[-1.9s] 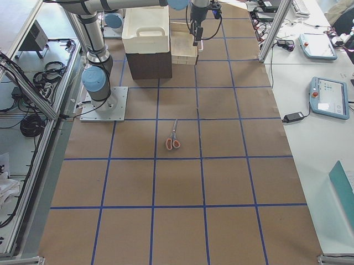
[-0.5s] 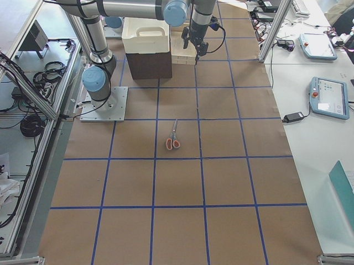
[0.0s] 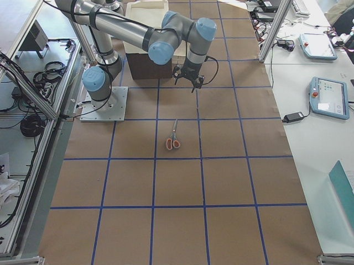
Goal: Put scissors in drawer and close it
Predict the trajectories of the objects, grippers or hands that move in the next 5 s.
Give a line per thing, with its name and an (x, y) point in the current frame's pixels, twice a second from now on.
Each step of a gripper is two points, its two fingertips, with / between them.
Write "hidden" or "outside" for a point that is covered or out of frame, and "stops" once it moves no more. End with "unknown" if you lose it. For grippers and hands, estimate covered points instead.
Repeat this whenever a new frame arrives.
orange-handled scissors: (174, 136) (174, 136) (174, 136) (174, 136) (174, 136) (174, 136) (174, 136) (174, 137) (174, 137) (181, 137) (188, 130)
robot's right gripper: (177, 80)/(192, 88) (171, 112)/(187, 116) (167, 121)/(183, 123) (167, 131)/(183, 133) (164, 134)/(180, 136) (164, 134)/(179, 135) (167, 135)/(180, 135) (169, 136)/(178, 136) (170, 136)/(176, 137) (173, 137)/(179, 137) (187, 134)/(193, 134)

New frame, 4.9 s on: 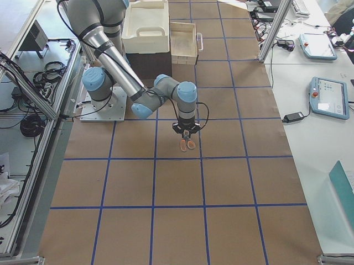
orange-handled scissors: (187, 137) (193, 103) (198, 69) (201, 44) (195, 40) (189, 36) (186, 36) (186, 38) (186, 40) (185, 42) (185, 43)
robot's right gripper: (183, 137)/(189, 137) (201, 112)/(208, 111) (207, 71)/(213, 71) (196, 37)/(201, 37) (188, 30)/(193, 30) (184, 33)/(189, 33) (183, 36)/(188, 37) (183, 38)/(188, 39) (183, 40)/(188, 40) (182, 42)/(187, 42) (182, 43)/(186, 44)

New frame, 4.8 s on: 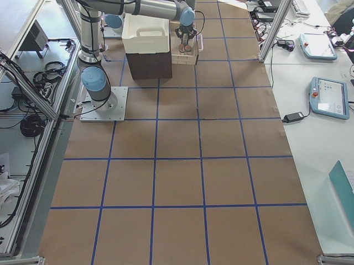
robot's right gripper: (182, 43)/(187, 44) (182, 44)/(186, 44) (181, 44)/(186, 45) (181, 45)/(186, 45) (179, 42)/(188, 43) (178, 35)/(192, 36) (182, 33)/(196, 36) (185, 33)/(198, 40) (189, 32)/(195, 42) (191, 30)/(194, 40) (192, 30)/(193, 41)

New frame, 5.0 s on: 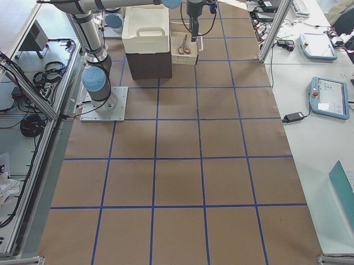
orange-handled scissors: (184, 45) (184, 45) (184, 45) (184, 45) (184, 45) (182, 45) (181, 45) (179, 45) (176, 44) (173, 44) (171, 44)
wooden drawer with white handle: (184, 43) (184, 43) (184, 43) (184, 43) (183, 43) (182, 43) (181, 43) (179, 42) (176, 42) (173, 42) (171, 42)
robot's left gripper: outside outside (207, 8)/(209, 15) (207, 26)/(209, 33) (204, 36)/(206, 44) (200, 37)/(202, 45) (198, 35)/(200, 43) (196, 34)/(198, 42) (193, 33)/(196, 41) (189, 30)/(192, 39) (186, 30)/(188, 39)

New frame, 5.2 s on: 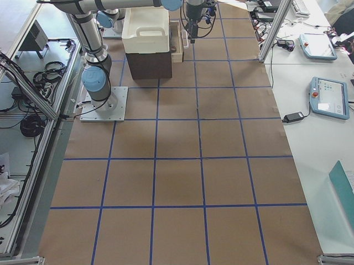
wooden drawer with white handle: (170, 42) (165, 42) (161, 42) (159, 42) stops
robot's left gripper: (185, 30)/(187, 39) (181, 28)/(183, 38) (177, 28)/(180, 38) (176, 27)/(178, 38) (176, 28)/(178, 38) (175, 28)/(177, 38) (179, 27)/(181, 37) (194, 24)/(198, 33) (207, 12)/(211, 19) outside/(210, 0) outside
robot's right gripper: (190, 32)/(193, 42) (190, 31)/(191, 41) (190, 30)/(191, 41) (187, 29)/(187, 39) (180, 25)/(180, 36) (179, 28)/(179, 39) (184, 32)/(184, 42) (187, 31)/(188, 42) stops

